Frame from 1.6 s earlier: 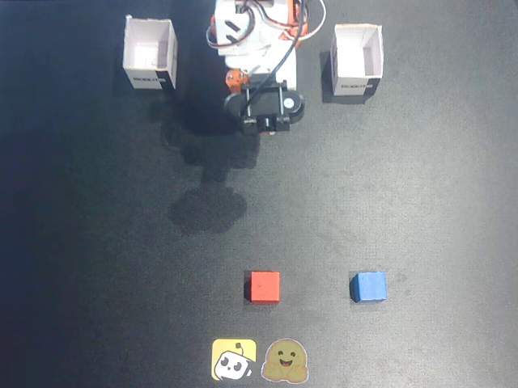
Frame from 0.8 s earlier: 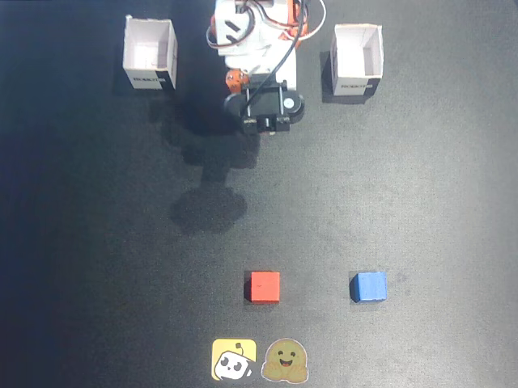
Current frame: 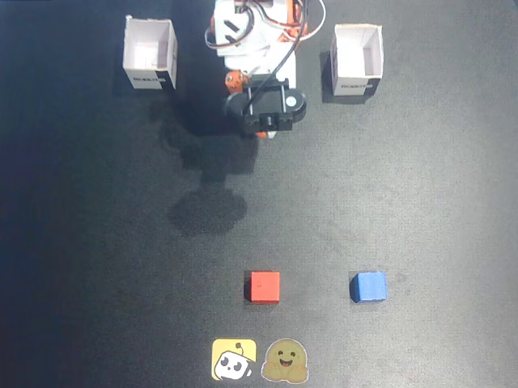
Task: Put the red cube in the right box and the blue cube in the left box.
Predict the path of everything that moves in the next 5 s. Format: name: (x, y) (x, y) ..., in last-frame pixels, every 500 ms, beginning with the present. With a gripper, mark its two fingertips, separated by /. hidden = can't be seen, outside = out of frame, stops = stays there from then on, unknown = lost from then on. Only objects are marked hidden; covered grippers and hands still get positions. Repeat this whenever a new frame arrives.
red cube: (265, 287) (265, 287) (265, 287) hidden hidden (265, 287) (263, 284) (254, 270) (231, 248) (151, 191) (104, 135)
gripper: (266, 137)/(266, 137) (265, 168)/(265, 168) (268, 227)/(255, 228) (278, 258)/(245, 261) (285, 282)/(247, 285) (287, 293)/(246, 296) (287, 300)/(255, 302) (281, 293)/(257, 296) (243, 257)/(219, 258) (142, 204)/(118, 196) (113, 149)/(92, 135)

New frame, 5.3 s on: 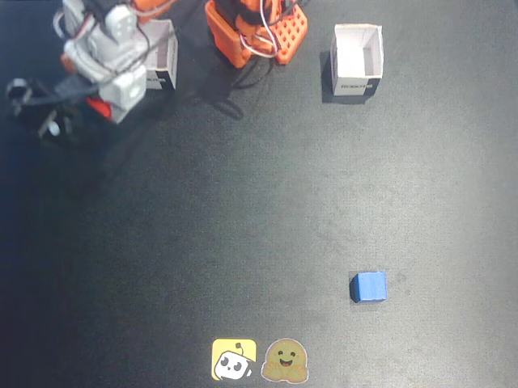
red cube: (104, 102) (121, 69) (131, 45) (148, 33) (140, 34) (147, 53) hidden (149, 57) stops
gripper: (115, 120)/(97, 104) (122, 85)/(111, 65) (132, 59)/(127, 39) (145, 47)/(141, 26) (135, 47)/(128, 21) (133, 55)/(131, 50) (158, 100)/(158, 100) (222, 126)/(221, 126) (287, 139)/(287, 139) (303, 172)/(303, 172) (330, 222)/(326, 223)

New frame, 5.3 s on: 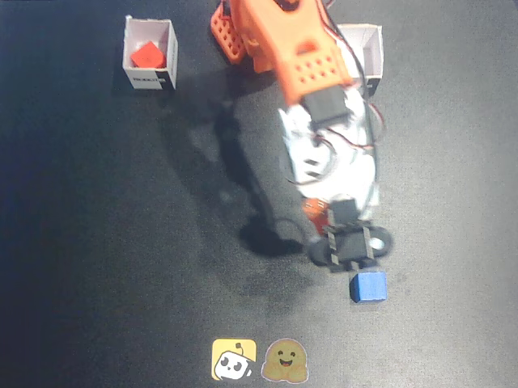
blue cube: (370, 286) (370, 286) (370, 286) (370, 286) (371, 287) (370, 283) (358, 260) (346, 237) (378, 185) (425, 133) (414, 109)
gripper: (352, 243)/(341, 244) (391, 256)/(361, 261) (401, 271)/(360, 279) (397, 278)/(357, 284) (394, 286)/(357, 290) (389, 292)/(365, 294) (382, 276)/(359, 278) (360, 237)/(335, 240) (405, 178)/(381, 186) (432, 127)/(412, 140) (419, 101)/(401, 116)

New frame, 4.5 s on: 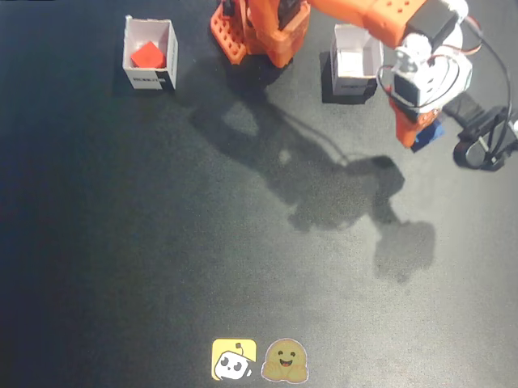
blue cube: (425, 133) (414, 109) (404, 85) (393, 74) (383, 66) (374, 59) (366, 56) (359, 54) hidden (359, 54) (359, 54)
gripper: (432, 127)/(412, 140) (419, 101)/(401, 116) (407, 77)/(392, 94) (393, 47)/(380, 66) (373, 39)/(361, 58) (376, 41)/(364, 61) (378, 40)/(371, 53) (378, 63)/(378, 63) (344, 116)/(344, 116) (268, 130)/(268, 130) (254, 130)/(254, 130)

